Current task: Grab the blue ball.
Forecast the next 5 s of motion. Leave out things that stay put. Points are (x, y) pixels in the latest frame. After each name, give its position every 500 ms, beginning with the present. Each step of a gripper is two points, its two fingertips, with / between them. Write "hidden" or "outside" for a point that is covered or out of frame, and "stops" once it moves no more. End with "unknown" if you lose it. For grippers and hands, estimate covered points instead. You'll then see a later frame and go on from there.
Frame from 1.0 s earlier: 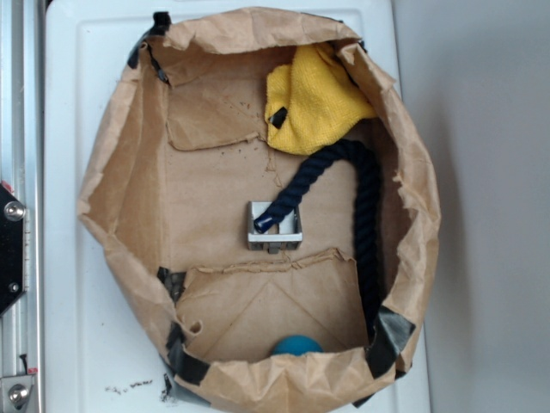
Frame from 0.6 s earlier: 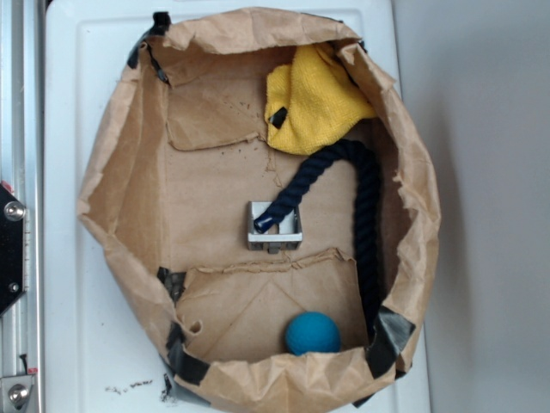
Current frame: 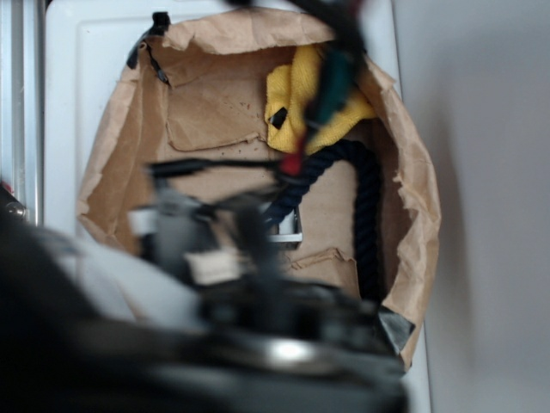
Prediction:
black robot gripper: (249, 297)/(215, 396) (331, 172)/(292, 273) (286, 152)/(251, 242) (248, 196)/(218, 276) (246, 216)/(215, 293) (254, 222)/(221, 298) (284, 245)/(241, 314) (316, 264)/(264, 323) (327, 271)/(275, 327) (330, 282)/(279, 331) (325, 301)/(285, 334)

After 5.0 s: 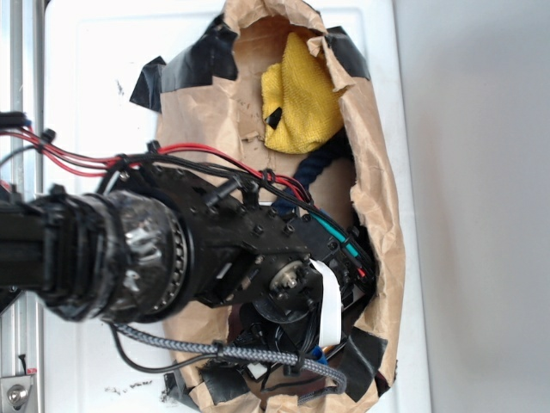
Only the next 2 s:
black robot gripper: (325, 301)/(285, 334) (313, 292)/(274, 326) (301, 283)/(262, 317) (307, 259)/(267, 299) (324, 225)/(282, 273)

